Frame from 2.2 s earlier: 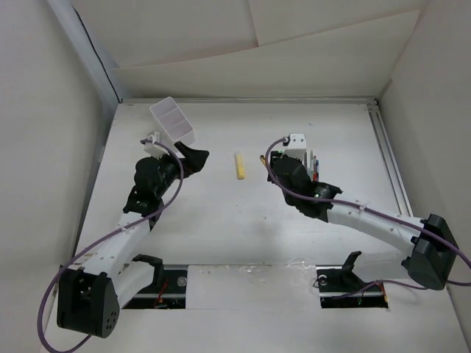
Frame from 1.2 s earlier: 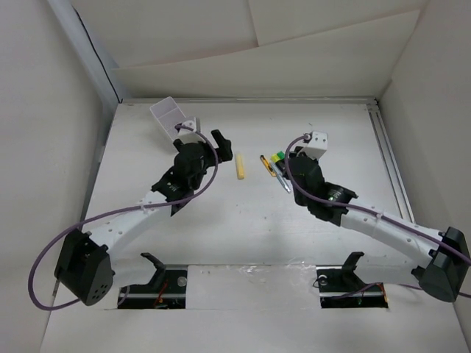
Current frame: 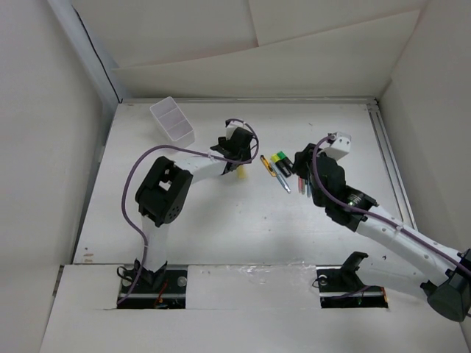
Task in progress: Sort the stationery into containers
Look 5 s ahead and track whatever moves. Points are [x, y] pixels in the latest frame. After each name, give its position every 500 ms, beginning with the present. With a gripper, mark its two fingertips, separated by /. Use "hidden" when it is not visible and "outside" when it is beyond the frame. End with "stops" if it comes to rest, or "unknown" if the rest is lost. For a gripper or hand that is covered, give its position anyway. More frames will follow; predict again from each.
pale yellow marker: [239, 165] [239, 165] [239, 165] [238, 166] [224, 147] [208, 121] hidden [170, 109] stops
left gripper: [247, 160]/[231, 159] [246, 163]/[233, 162] [243, 163]/[235, 163] [242, 163]/[234, 163] [227, 142]/[220, 144] [201, 112]/[195, 115] [168, 96]/[160, 100] [164, 93]/[157, 96] stops

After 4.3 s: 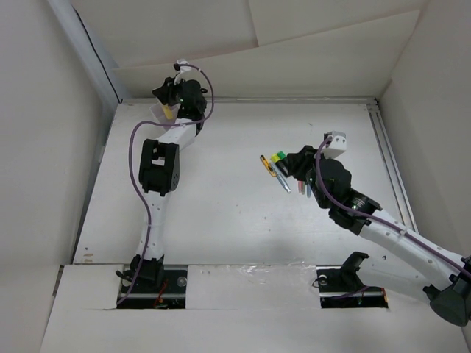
pale yellow marker: [166, 108] [168, 111] [170, 114] [172, 117] hidden hidden hidden [174, 122] stops
left gripper: [160, 90]/[152, 92] [161, 93]/[153, 95] [162, 96]/[154, 98] [163, 99]/[155, 101] [184, 90]/[174, 90] [205, 81]/[193, 79] [228, 115]/[218, 111] [252, 161]/[245, 156] stops
right gripper: [287, 170]/[288, 155] [290, 171]/[290, 155] [292, 171]/[292, 155] [295, 172]/[294, 155] [290, 172]/[293, 161] [285, 173]/[292, 167] stops

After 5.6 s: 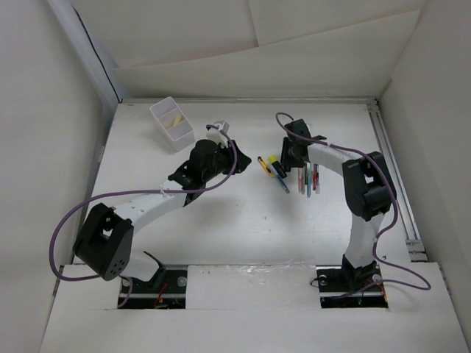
green-capped black highlighter: [287, 161] [287, 160] [278, 159] [261, 160] [255, 163] [249, 166] [249, 167] [238, 159] [219, 144] hidden hidden
left gripper: [251, 160]/[244, 154] [252, 160]/[245, 154] [254, 158]/[246, 152] [254, 155]/[247, 149] [254, 156]/[247, 151] [252, 153]/[243, 157] [252, 154]/[243, 158] [238, 146]/[230, 150] [199, 121]/[192, 126] [165, 101]/[159, 106] [155, 97]/[148, 101]
right gripper: [284, 168]/[293, 165] [284, 168]/[293, 165] [276, 169]/[284, 166] [261, 174]/[269, 168] [255, 176]/[263, 170] [252, 179]/[258, 174] [253, 180]/[259, 174] [255, 176]/[263, 175] [257, 169]/[268, 177] stops

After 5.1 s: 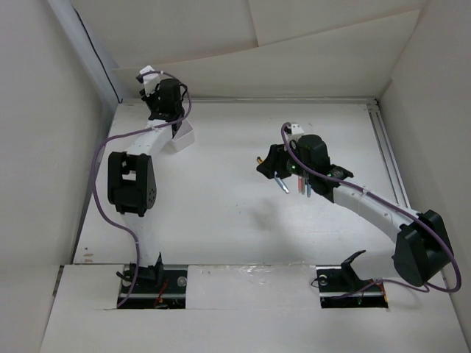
yellow-capped black highlighter: hidden hidden hidden [277, 166] [277, 166] [277, 166] [280, 163] [282, 161] [278, 157] [265, 155] [258, 158]
left gripper: [154, 96]/[146, 100] [154, 99]/[147, 102] [157, 102]/[149, 106] [184, 107]/[173, 107] [224, 126]/[215, 121] [232, 141]/[223, 136] [240, 145]/[231, 140] [248, 150]/[240, 143] [254, 151]/[247, 145] [258, 147]/[251, 145] [260, 146]/[252, 150]
right gripper: [257, 169]/[269, 178] [258, 169]/[269, 177] [269, 169]/[280, 176] [283, 173]/[293, 175] [280, 175]/[290, 172] [278, 175]/[287, 171] [279, 174]/[288, 171] [280, 173]/[289, 170] [277, 171]/[285, 167] [267, 170]/[274, 165] [260, 173]/[268, 168]

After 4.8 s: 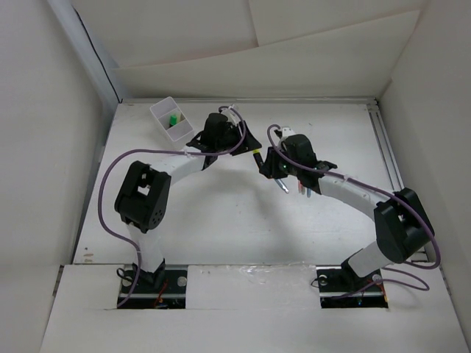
yellow-capped black highlighter: [258, 158] [258, 158] [253, 156] [233, 146] [185, 104] hidden hidden hidden hidden [171, 123] [171, 123]
left gripper: [261, 146]/[252, 149] [259, 147]/[251, 151] [253, 145]/[246, 149] [231, 133]/[225, 138] [183, 92]/[177, 98] [156, 90]/[148, 94] [158, 92]/[151, 96] [182, 103]/[176, 108] [206, 115]/[201, 121] [231, 126]/[226, 134] [242, 134]/[237, 142]
right gripper: [261, 173]/[268, 168] [260, 173]/[267, 168] [260, 172]/[269, 169] [263, 166]/[273, 175] [263, 165]/[274, 174] [263, 165]/[274, 174] [263, 166]/[274, 175] [267, 169]/[278, 177] [271, 173]/[282, 178] [275, 176]/[287, 180] [277, 178]/[288, 181]

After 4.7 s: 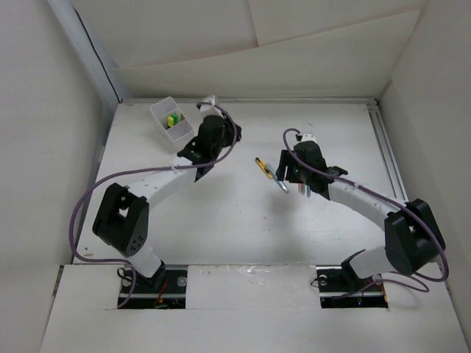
silver-blue utility knife: [277, 178] hidden hidden hidden hidden hidden hidden hidden [273, 170] [267, 172] [262, 174]
left gripper: [241, 131]/[237, 140] [242, 137]/[238, 143] [243, 142]/[238, 147] [244, 148]/[239, 150] [245, 154]/[240, 154] [246, 159]/[240, 157] [247, 165]/[241, 160] [249, 169]/[242, 163] [257, 162]/[250, 156] [260, 156]/[253, 150] [262, 156]/[254, 155]
right gripper: [277, 177]/[288, 181] [277, 179]/[288, 182] [277, 180]/[287, 183] [277, 181]/[286, 184] [277, 183]/[285, 185] [277, 184]/[285, 186] [277, 186]/[284, 187] [278, 188]/[284, 188] [277, 187]/[283, 187] [269, 186]/[275, 186] [264, 187]/[269, 187]

